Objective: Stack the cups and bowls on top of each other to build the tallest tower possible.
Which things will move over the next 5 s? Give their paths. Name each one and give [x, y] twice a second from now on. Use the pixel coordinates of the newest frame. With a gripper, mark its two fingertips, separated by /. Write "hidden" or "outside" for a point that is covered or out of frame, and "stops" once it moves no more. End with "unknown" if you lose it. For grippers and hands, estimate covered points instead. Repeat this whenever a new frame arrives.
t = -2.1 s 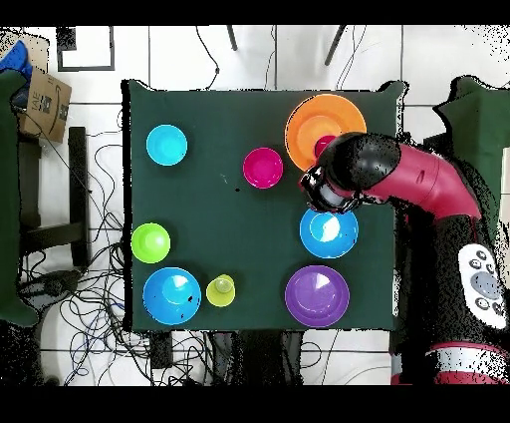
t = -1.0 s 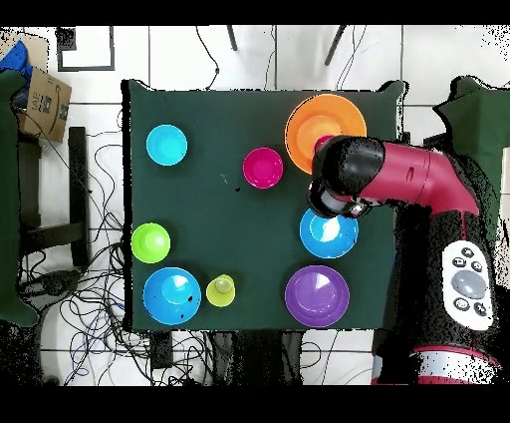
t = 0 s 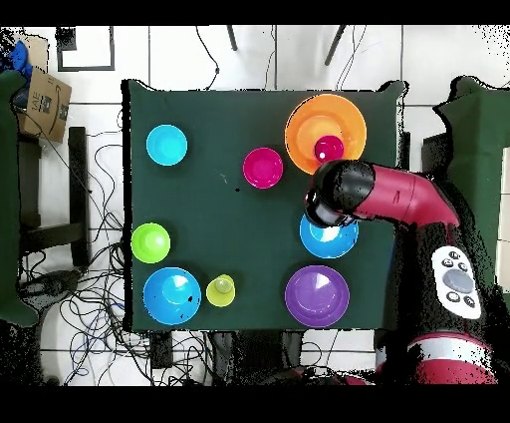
blue bowl: [329, 231] [329, 231] [329, 231] [328, 230] [324, 229] [318, 228] [326, 232] [324, 232] [325, 232] stops
gripper: [323, 206]/[336, 215] [313, 216]/[327, 225] [307, 220]/[320, 230] [305, 220]/[316, 229] [297, 217]/[309, 227] [293, 215]/[304, 225] [289, 215]/[300, 224] [284, 219]/[296, 227] [294, 216]/[306, 225] [307, 216]/[319, 225] [311, 210]/[322, 220]

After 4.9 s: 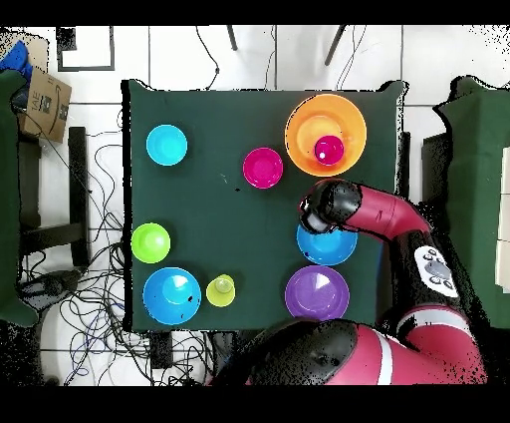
blue bowl: [327, 237] [321, 232] [321, 231] [326, 239] [339, 247] stops
gripper: [311, 211]/[322, 220] [306, 213]/[317, 222] [305, 214]/[316, 223] [307, 217]/[319, 226] [313, 220]/[325, 229] [325, 218]/[337, 228] [327, 219]/[337, 229] [324, 221]/[335, 231] [325, 221]/[336, 230] [325, 221]/[336, 231] [323, 225]/[334, 234]

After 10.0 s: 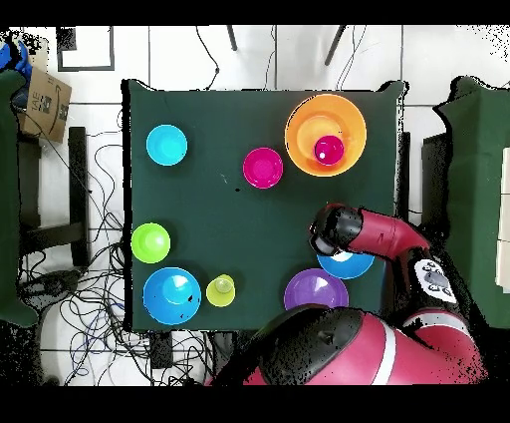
blue bowl: [346, 251] [349, 252] [351, 254] [351, 255] [351, 255] [351, 255] [351, 255] [352, 255] [353, 255] [358, 257] [360, 256]
gripper: [321, 234]/[333, 242] [324, 236]/[336, 244] [326, 237]/[338, 246] [326, 237]/[338, 246] [326, 238]/[338, 246] [326, 238]/[337, 246] [325, 238]/[337, 246] [325, 238]/[337, 246] [327, 239]/[335, 245] [336, 239]/[336, 239] [337, 239]/[337, 239]

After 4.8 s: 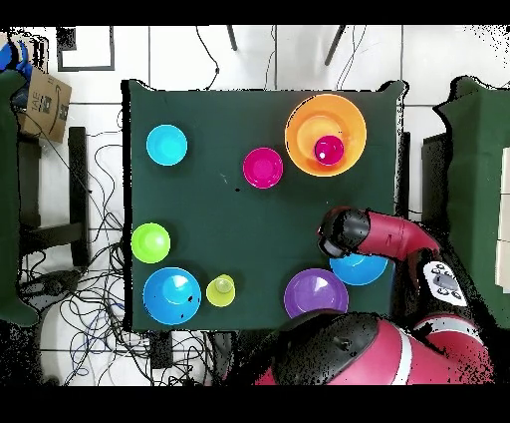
blue bowl: [359, 257] [362, 252] [366, 247] [382, 237] [394, 227] [398, 217] [396, 207] [390, 186] [377, 169] [362, 158] hidden
gripper: [336, 239]/[336, 239] [337, 238]/[337, 238] [340, 233]/[340, 233] [357, 224]/[357, 224] [368, 216]/[368, 216] [371, 208]/[371, 208] [370, 200]/[370, 200] [365, 177]/[365, 177] [352, 163]/[352, 163] [337, 158]/[337, 158] [330, 153]/[330, 153]

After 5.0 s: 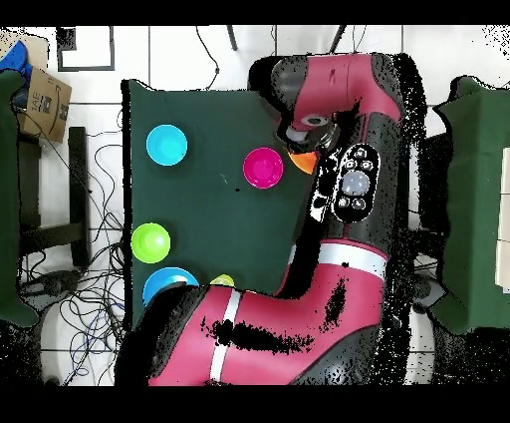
blue bowl: hidden hidden hidden hidden [336, 137] [343, 140] [351, 146] [356, 151] [359, 156] [359, 155] [356, 151]
gripper: [330, 153]/[330, 153] [324, 144]/[324, 144] [318, 130]/[318, 130] [311, 126]/[311, 126] [309, 127]/[309, 127] [317, 129]/[317, 129] [328, 136]/[328, 136] [331, 145]/[331, 145] [333, 150]/[333, 150] [334, 145]/[334, 145] [330, 144]/[330, 144]

